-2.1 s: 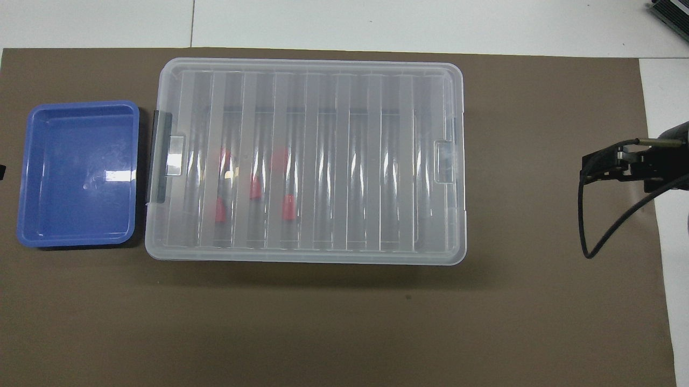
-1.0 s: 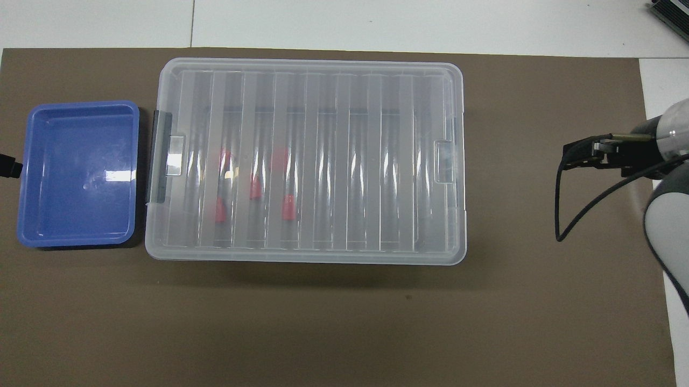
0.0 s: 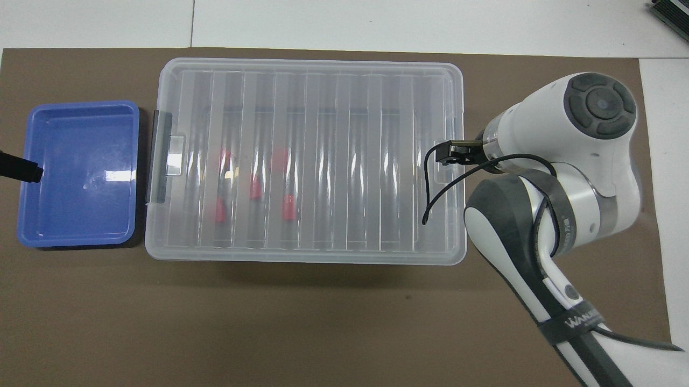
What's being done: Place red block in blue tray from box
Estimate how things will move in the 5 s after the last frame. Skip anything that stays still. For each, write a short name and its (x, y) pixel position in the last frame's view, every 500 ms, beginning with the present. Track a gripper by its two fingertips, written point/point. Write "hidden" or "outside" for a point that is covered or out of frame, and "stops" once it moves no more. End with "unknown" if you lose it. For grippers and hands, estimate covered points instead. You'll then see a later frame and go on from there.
clear plastic box lid: (309, 160) (313, 160) (351, 161) (389, 162) (417, 163) (427, 163) stops
robot's left gripper: (33, 174)/outside (45, 153)/outside (70, 126)/(16, 153) (113, 148)/(70, 183) (172, 149)/(133, 186) (241, 168)/(199, 191) (238, 164)/(196, 177) (257, 172)/(216, 176) (263, 167)/(225, 174) (264, 178)/(228, 188) (266, 188)/(238, 195)
robot's right gripper: (492, 163)/(447, 159) (502, 167)/(458, 166) (537, 156)/(494, 168) (566, 150)/(528, 172) (589, 148)/(556, 176) (597, 147)/(566, 177) (601, 148)/(571, 178) (607, 148)/(575, 178) (617, 161)/(570, 181) (604, 171)/(552, 173) (631, 167)/(573, 161)

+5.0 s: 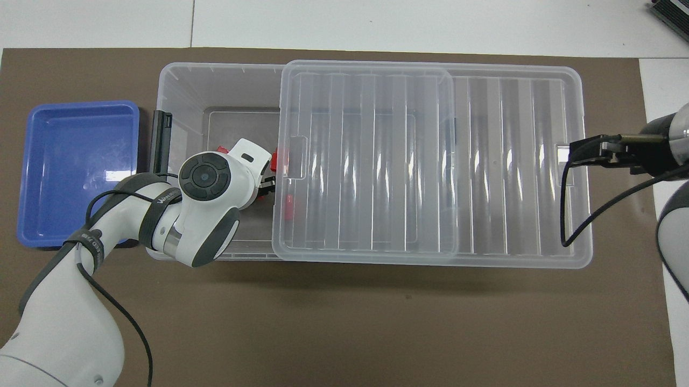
clear plastic box lid: (432, 163) (432, 163) (432, 163) (432, 163) (432, 163) (432, 163) (432, 163) (432, 163) (428, 163) (399, 163) (364, 162)
red block: hidden hidden (227, 185) (178, 189) (75, 181) hidden hidden (7, 137) (51, 136) (67, 148) (70, 156)
robot's left gripper: (266, 188)/(238, 195) (259, 189)/(246, 193) (243, 182)/(228, 187) (192, 186)/(171, 192) (30, 183)/(6, 185) outside outside (5, 141)/outside (65, 142)/(50, 141) (80, 156)/(66, 156) (76, 162)/(62, 161)
robot's right gripper: (631, 167)/(573, 161) (637, 169)/(578, 160) (632, 172)/(574, 163) (630, 175)/(571, 166) (630, 175)/(571, 166) (620, 170)/(594, 164) (625, 162)/(624, 162) (614, 151)/(613, 151) (596, 152)/(596, 152) (561, 150)/(561, 150) (522, 152)/(522, 152)

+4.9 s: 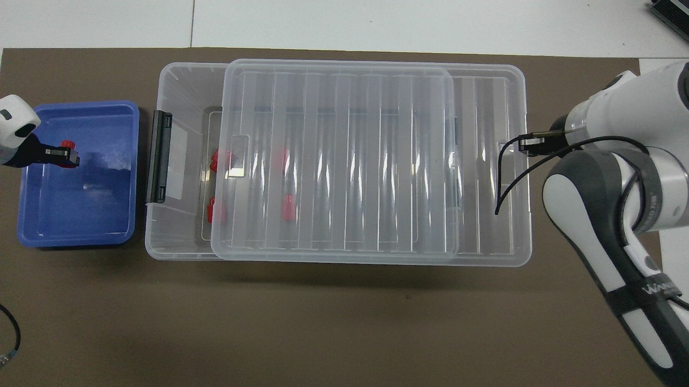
clear plastic box lid: (372, 162) (342, 161) (322, 161) (313, 161) stops
red block: (67, 154) (76, 160) (83, 163) (84, 164) (84, 164) (84, 164) (84, 164) (84, 164) (84, 164) hidden (84, 164)
robot's left gripper: (74, 160)/(60, 160) (84, 166)/(70, 166) (91, 169)/(78, 168) (93, 169)/(77, 169) (99, 171)/(70, 170) (64, 163)/(30, 161) (19, 161)/outside (4, 193)/outside (56, 209)/outside (117, 176)/(58, 165) (113, 185)/(53, 174)
robot's right gripper: (531, 151)/(530, 151) (501, 156)/(500, 156) (481, 160)/(480, 160) (474, 162)/(474, 162) (470, 163)/(470, 163) (475, 162)/(475, 162) (535, 167)/(531, 167) (596, 173)/(556, 170) (644, 172)/(585, 167) (650, 176)/(589, 172) (642, 181)/(582, 177)

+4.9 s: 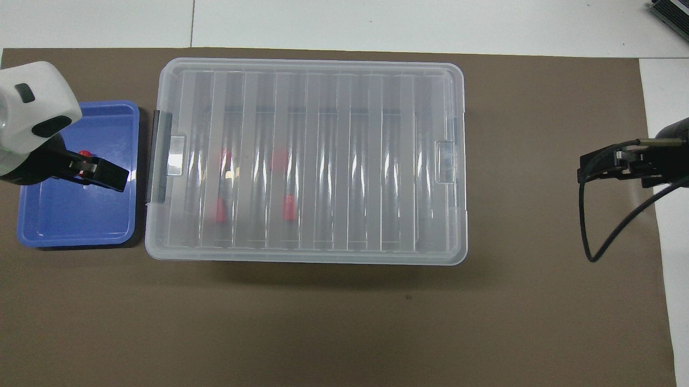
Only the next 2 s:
robot's left gripper: (119, 183)/(59, 172) (101, 194)/(39, 184) (84, 194)/(22, 187) (85, 187)/(23, 180) (107, 184)/(47, 175)

